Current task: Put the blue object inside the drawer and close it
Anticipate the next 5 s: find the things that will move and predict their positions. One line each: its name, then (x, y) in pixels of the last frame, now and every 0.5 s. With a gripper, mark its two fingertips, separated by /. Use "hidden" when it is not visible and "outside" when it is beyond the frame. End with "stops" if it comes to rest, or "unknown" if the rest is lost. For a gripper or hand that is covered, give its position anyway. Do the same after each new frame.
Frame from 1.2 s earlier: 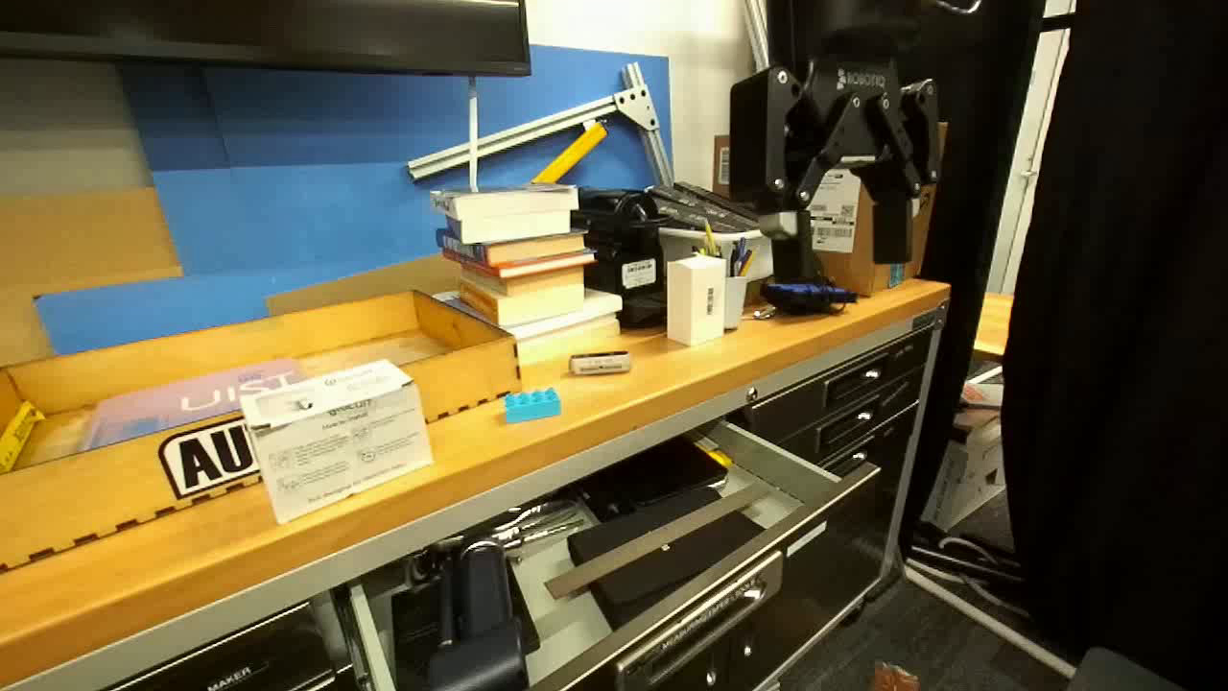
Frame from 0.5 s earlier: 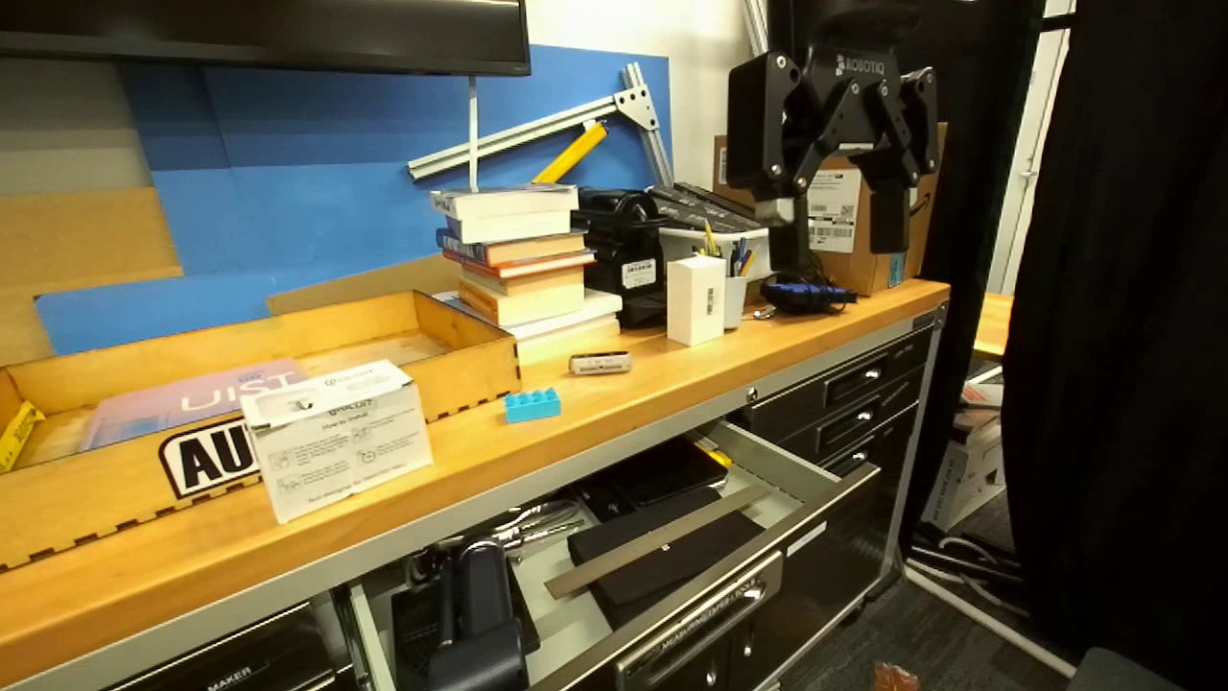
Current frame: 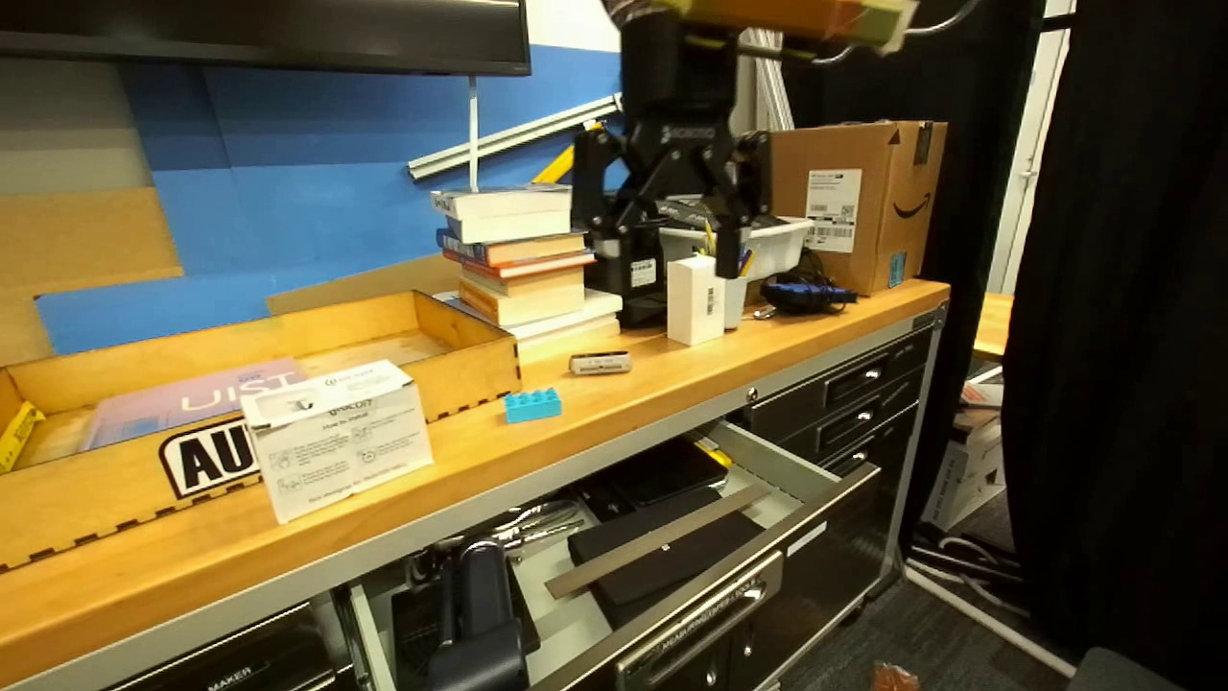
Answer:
blue toy brick: (531, 405) (531, 405) (531, 405) (531, 405) (532, 405) (542, 402) (575, 399) (611, 451) (647, 503) (671, 537) (669, 536)
gripper: (726, 276)/(630, 291) (601, 338)/(518, 349) (570, 369)/(496, 379) (570, 383)/(499, 393) (576, 397)/(506, 408) (566, 406)/(514, 413) (613, 395)/(555, 403) (681, 463)/(620, 472) (701, 530)/(642, 535) (720, 504)/(638, 510) (821, 509)/(725, 529)

